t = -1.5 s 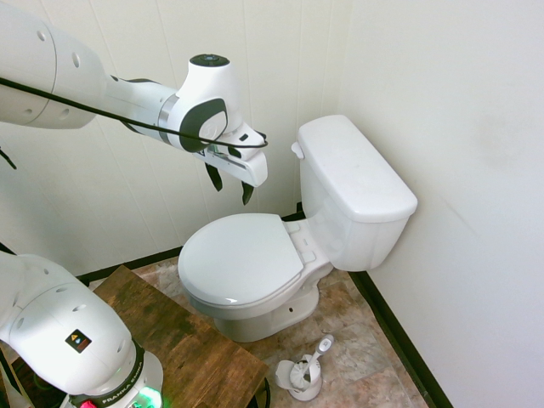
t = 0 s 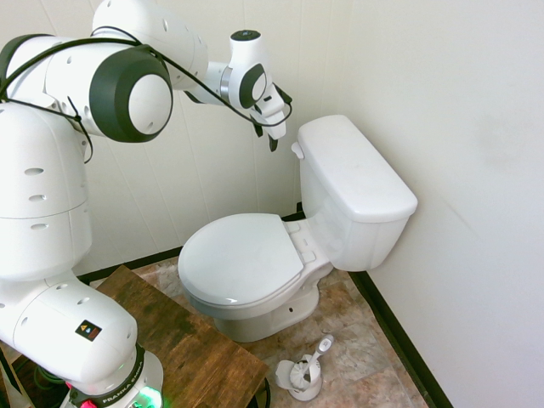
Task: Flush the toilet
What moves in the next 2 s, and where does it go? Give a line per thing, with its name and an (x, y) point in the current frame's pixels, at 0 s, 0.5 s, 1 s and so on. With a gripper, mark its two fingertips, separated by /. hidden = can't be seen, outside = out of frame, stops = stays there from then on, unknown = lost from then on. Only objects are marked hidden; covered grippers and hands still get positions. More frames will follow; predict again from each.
robot gripper: (259, 137)/(273, 151) (278, 135)/(284, 143) (291, 140)/(293, 142) (293, 145)/(295, 146) (294, 148)/(296, 149)

